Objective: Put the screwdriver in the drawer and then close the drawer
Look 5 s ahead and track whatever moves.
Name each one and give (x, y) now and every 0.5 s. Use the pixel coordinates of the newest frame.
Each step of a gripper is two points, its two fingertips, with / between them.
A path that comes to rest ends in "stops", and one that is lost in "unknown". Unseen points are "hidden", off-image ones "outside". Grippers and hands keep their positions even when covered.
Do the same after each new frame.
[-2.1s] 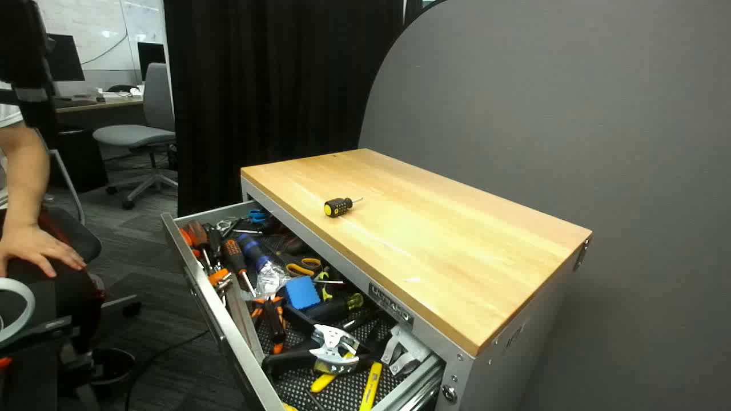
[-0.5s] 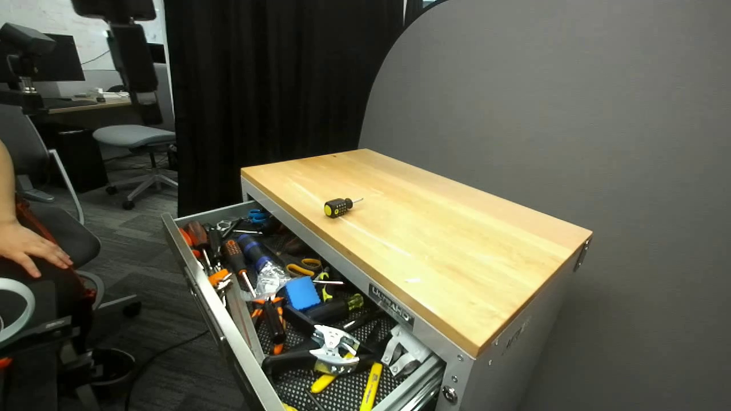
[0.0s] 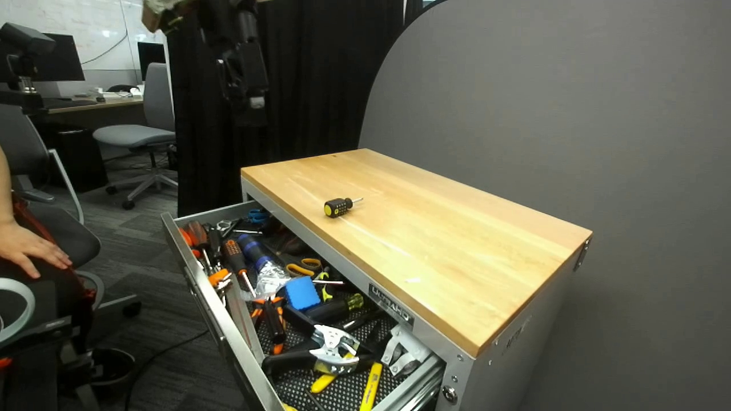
gripper: (261, 125)/(245, 126) (320, 167)/(299, 160) (340, 184)/(314, 169) (339, 190)/(312, 173) (339, 192)/(311, 176) (326, 191)/(300, 174) (321, 185)/(298, 167) (330, 192)/(307, 174) (339, 204)/(316, 186) (348, 214)/(329, 201) (353, 220)/(344, 214)

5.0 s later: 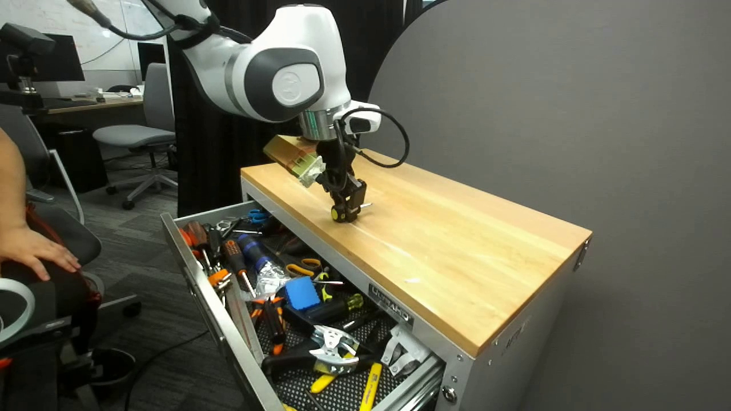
stubby black and yellow screwdriver: (348, 212) (325, 227) (291, 255) (258, 281) (256, 280) (254, 279) (254, 279) (257, 277) (272, 272) hidden hidden
metal tool drawer with black front: (297, 315) (297, 315) (297, 315) (297, 315) (297, 315) (297, 315) (297, 315) (299, 315) (311, 313) (322, 310) (332, 308)
gripper: (353, 220)/(344, 214) (331, 237)/(322, 230) (288, 249)/(281, 241) (264, 266)/(254, 252) (252, 303)/(237, 273) (201, 353)/(196, 321) (187, 354)/(186, 346) (201, 343)/(201, 340) (224, 323)/(224, 322) (258, 301)/(258, 299) (285, 295)/(285, 293)

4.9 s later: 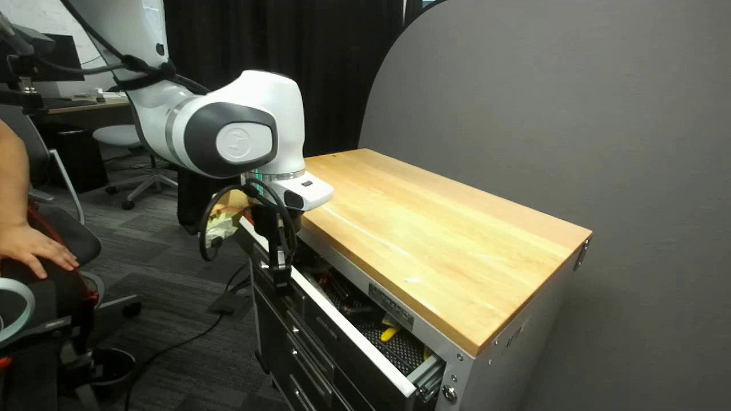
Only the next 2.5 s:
gripper: (283, 294)/(283, 293) (302, 288)/(301, 286) (311, 283)/(310, 282) (315, 286)/(312, 276) (315, 243)/(297, 221) (263, 184)/(232, 163)

